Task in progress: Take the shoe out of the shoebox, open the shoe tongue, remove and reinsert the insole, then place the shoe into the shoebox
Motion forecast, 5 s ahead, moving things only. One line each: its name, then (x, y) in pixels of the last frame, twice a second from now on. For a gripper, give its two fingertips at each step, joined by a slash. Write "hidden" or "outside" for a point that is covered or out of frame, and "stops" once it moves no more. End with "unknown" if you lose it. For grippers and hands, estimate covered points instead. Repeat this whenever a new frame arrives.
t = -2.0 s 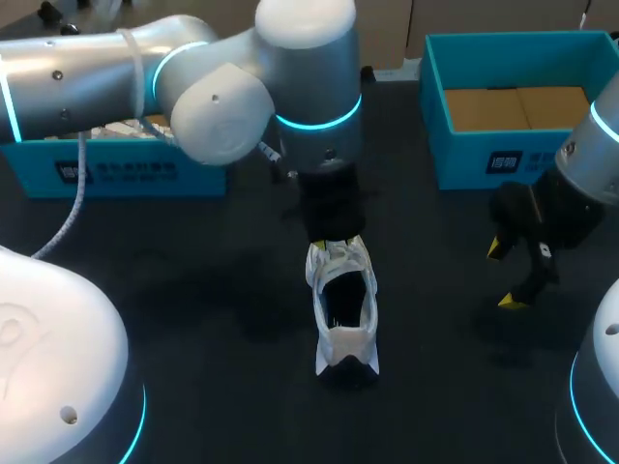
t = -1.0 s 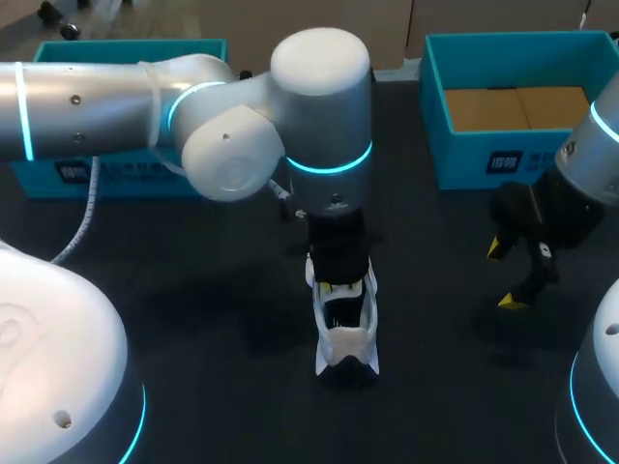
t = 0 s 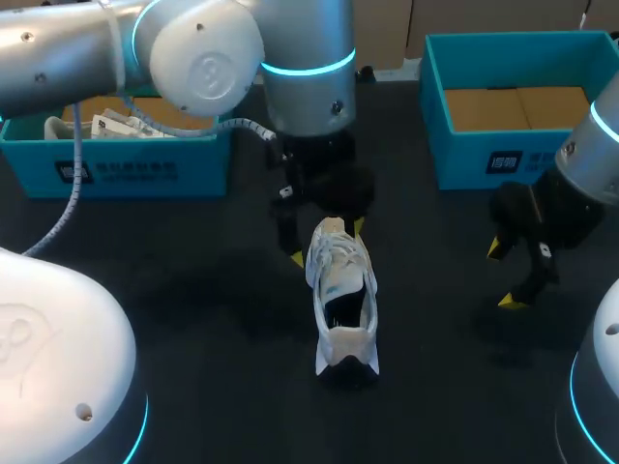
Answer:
white and beige sneaker: (342, 299) (342, 299) (342, 299) (342, 299) (342, 299) (342, 299) (343, 294) (336, 269) (318, 222) (299, 175) (277, 130)
robot's left gripper: (347, 237)/(301, 263) (345, 255)/(311, 290) (336, 272)/(322, 319) (347, 306)/(339, 358) (343, 322)/(345, 375) (343, 333)/(347, 386) (347, 351)/(350, 376) (350, 353)/(351, 361) (339, 308)/(339, 316) (302, 247)/(302, 255) (257, 174)/(255, 181)

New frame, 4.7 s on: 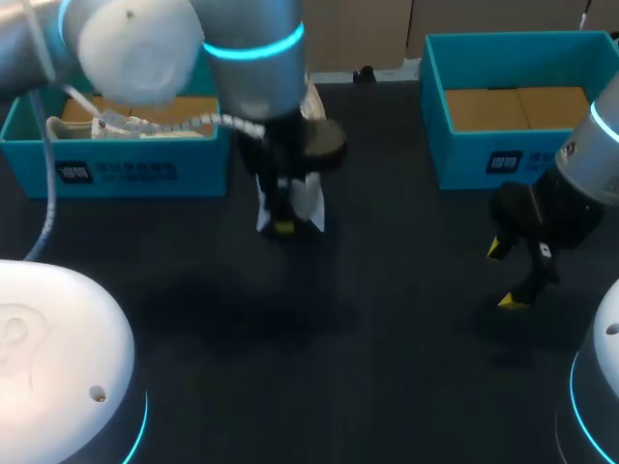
white and beige sneaker: (292, 157) (266, 112) (241, 68) (194, 25) (141, 4) (115, 1) (98, 1) (82, 2) (78, 2) (81, 4) (85, 8)
robot's left gripper: (288, 223)/(287, 230) (233, 138)/(232, 144) (223, 110)/(221, 116) (161, 66)/(160, 71) (114, 18)/(111, 23) outside outside (55, 6)/(53, 10) (32, 10)/(26, 14) (28, 13)/(20, 16) (11, 19)/(2, 21)

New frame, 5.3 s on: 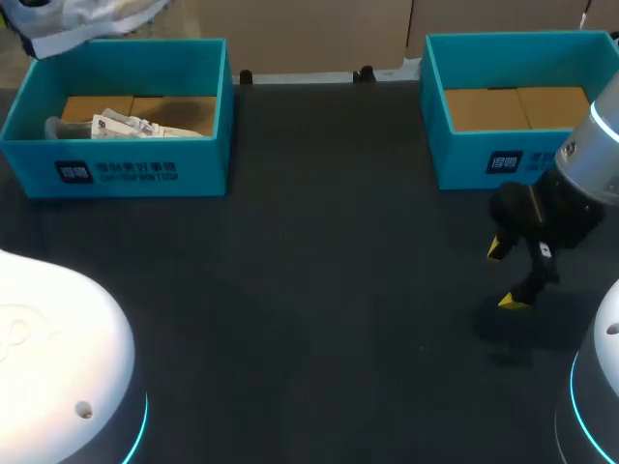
white and beige sneaker: (88, 13) (96, 41) (103, 48) (115, 50) (122, 62) (132, 71) (139, 81) (143, 90) (144, 95) stops
robot's left gripper: (15, 23)/(6, 24) (19, 50)/(10, 49) (25, 51)/(17, 50) (41, 48)/(33, 47) (49, 62)/(41, 60) (61, 71)/(54, 69) (67, 79)/(59, 77) (76, 86)/(69, 84) (77, 95)/(70, 93) (83, 96)/(75, 94) (98, 91)/(59, 87)

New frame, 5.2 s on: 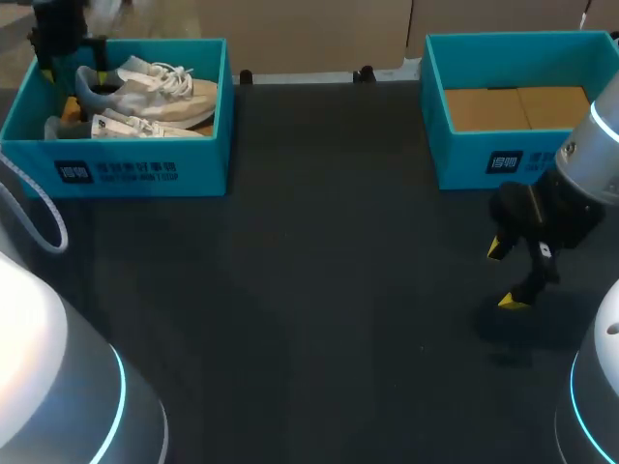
robot's left gripper: (100, 82)/(57, 80) (85, 53)/(39, 52) (61, 46)/(11, 44) (42, 57)/outside (36, 69)/outside (49, 89)/outside (51, 92)/(0, 89) (54, 109)/(6, 106) (62, 120)/(16, 117) (68, 130)/(29, 127) (71, 138)/(37, 136)

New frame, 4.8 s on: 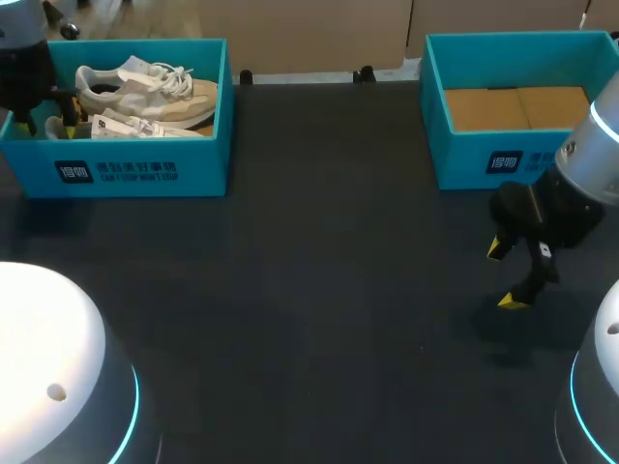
white sneaker with black logo: (127, 141) (127, 141) (127, 141) (127, 141) (126, 139) (119, 125) (109, 104) (93, 78) (86, 71) (105, 114) (141, 185)
robot's left gripper: (70, 136)/(35, 133) (72, 143)/(35, 140) (73, 149)/(42, 146) (67, 154)/(47, 152) (57, 154)/(48, 153) (51, 144)/(42, 143) (36, 113)/(27, 112) (9, 76)/outside outside (11, 110)/(0, 108) (42, 178)/(30, 175)

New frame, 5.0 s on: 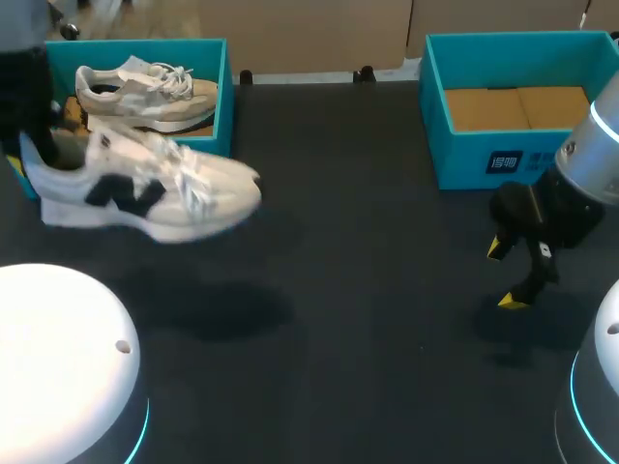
white sneaker with black logo: (141, 185) (191, 231) (209, 241) (251, 256) (280, 269) (310, 293) (330, 307) (345, 311) stops
robot's left gripper: (42, 178)/(30, 175) (100, 224)/(89, 221) (106, 226)/(94, 222) (160, 245)/(149, 242) (177, 251)/(167, 248) (216, 280)/(206, 277) (238, 292)/(228, 289) (255, 297)/(246, 294) (259, 299)/(250, 296) (275, 298)/(245, 291) (282, 275)/(226, 272)

